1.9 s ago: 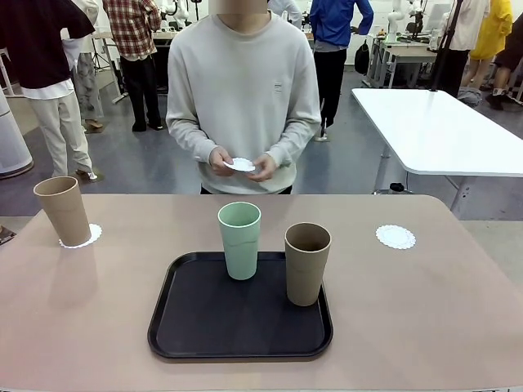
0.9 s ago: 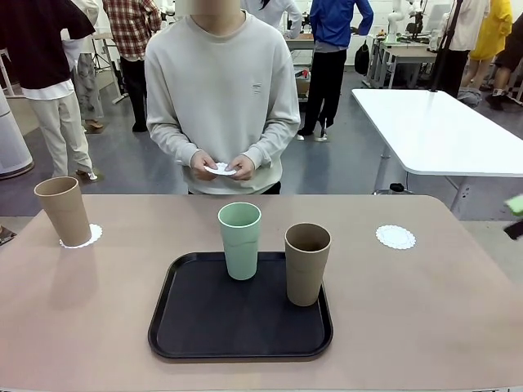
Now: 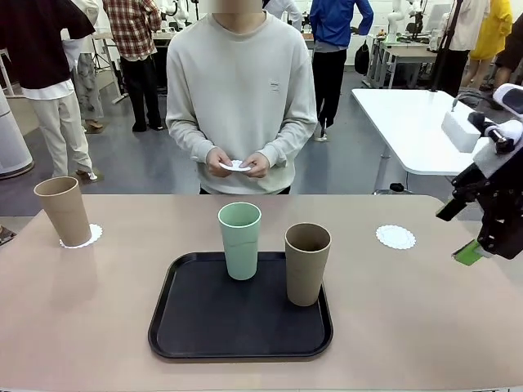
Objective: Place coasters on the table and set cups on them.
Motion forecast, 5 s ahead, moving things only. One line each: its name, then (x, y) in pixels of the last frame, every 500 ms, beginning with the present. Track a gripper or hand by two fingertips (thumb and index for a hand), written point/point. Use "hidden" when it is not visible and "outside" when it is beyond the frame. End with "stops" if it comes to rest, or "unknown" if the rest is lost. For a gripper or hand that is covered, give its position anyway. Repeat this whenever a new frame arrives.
robot's right gripper: (443, 222)/(459, 262) (442, 230)/(455, 268) (396, 204)/(409, 235) (360, 231)/(366, 260) (360, 239)/(366, 270) (360, 239)/(367, 270) (351, 235)/(356, 265) (340, 247)/(347, 277) (328, 254)/(335, 285) (315, 258)/(323, 290) (306, 257)/(312, 288)

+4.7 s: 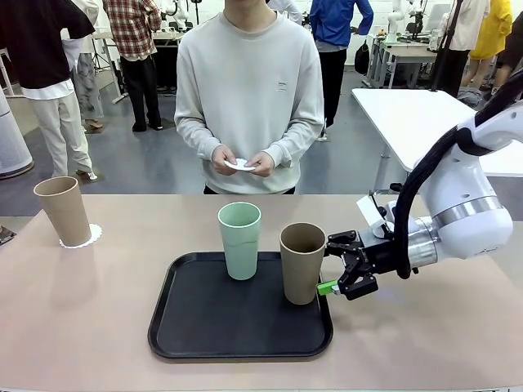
brown cup: (302, 261) (301, 261) (301, 261) (299, 260) (305, 218) (310, 164) (314, 162) (329, 155) (397, 121) (426, 99) (438, 91)
robot's right gripper: (311, 259)/(318, 290) (304, 256)/(309, 285) (292, 260)/(296, 283) (287, 267)/(289, 278) (296, 220)/(297, 243) (304, 166)/(304, 186) (305, 166)/(305, 186) (308, 165)/(307, 185) (409, 118)/(404, 129) (430, 95)/(423, 107) (430, 96)/(423, 108)

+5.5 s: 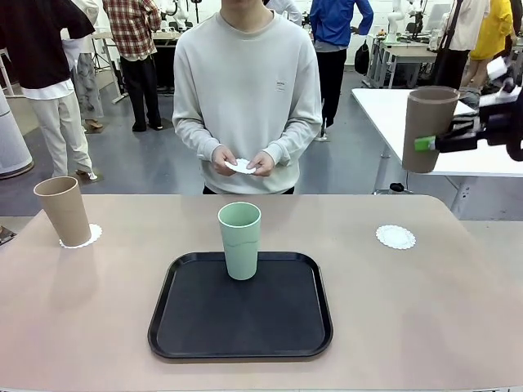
brown cup: (427, 128) (424, 168) (417, 189) (413, 197) (409, 204) (405, 210) (405, 212) (405, 212) (408, 209) (409, 207) (413, 207)
robot's right gripper: (421, 136)/(415, 148) (417, 170)/(414, 181) (411, 190)/(409, 201) (405, 200)/(403, 210) (402, 207)/(400, 218) (397, 209)/(398, 224) (397, 211)/(397, 226) (400, 210)/(400, 227) (405, 214)/(403, 231) (419, 215)/(415, 231) (431, 213)/(425, 229)

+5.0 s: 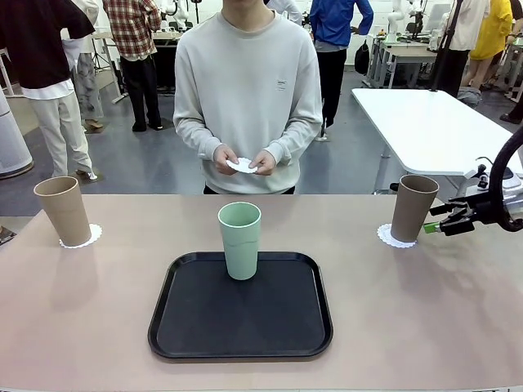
white paper coaster: (242, 165) (243, 165) (243, 165) (243, 165) (243, 165) (242, 166) (242, 166) (243, 166) (243, 165) (242, 164) (243, 188)
hand on the right: (250, 167)/(253, 173) (251, 166)/(254, 173) (251, 166)/(254, 173) (251, 166)/(254, 173) (250, 167)/(253, 174) (250, 167)/(253, 174) (249, 167)/(253, 174) (250, 167)/(253, 173) (250, 166)/(253, 173) (250, 165)/(253, 172) (250, 184)/(253, 190)
robot's right gripper: (431, 213)/(425, 229) (456, 201)/(448, 216) (498, 167)/(478, 179) (514, 129)/(478, 143) (516, 127)/(481, 140) (516, 126)/(480, 139) outside/(506, 156) outside outside outside outside

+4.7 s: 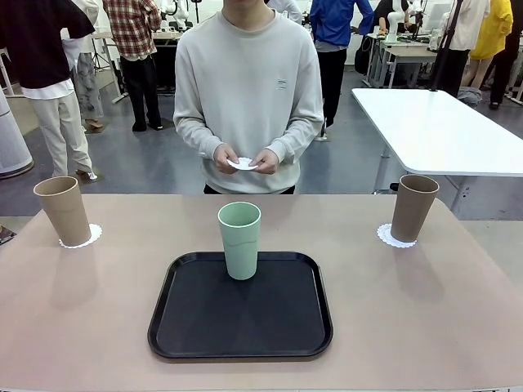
white paper coaster: (242, 164) (243, 204) (244, 221) (244, 223) stops
hand on the left: (239, 163)/(237, 169) (233, 163)/(233, 168) (229, 164)/(229, 170) (225, 168)/(225, 172) (221, 171)/(221, 175) (221, 171)/(221, 175) (222, 172)/(223, 176) (226, 181)/(226, 186) outside outside outside
hand on the right: (249, 164)/(253, 171) (251, 197)/(254, 203) outside outside outside outside outside outside outside outside outside
robot's left gripper: outside outside outside outside outside outside outside outside outside (52, 159)/(51, 154) (106, 219)/(103, 198)

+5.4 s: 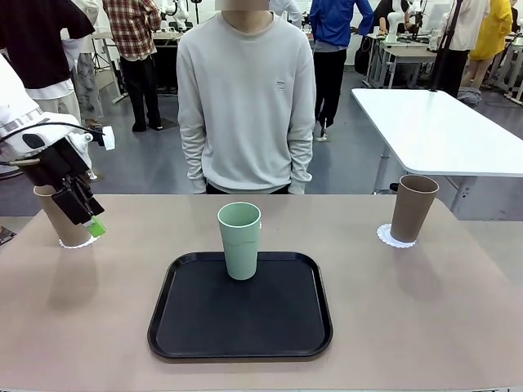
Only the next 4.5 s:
robot's left gripper: (100, 233)/(100, 214) (109, 235)/(110, 214) (167, 246)/(171, 223) (176, 245)/(182, 223) (177, 245)/(183, 224) (183, 240)/(195, 216) (202, 243)/(209, 217) (217, 253)/(223, 226) (226, 256)/(234, 230) (236, 266)/(244, 241)

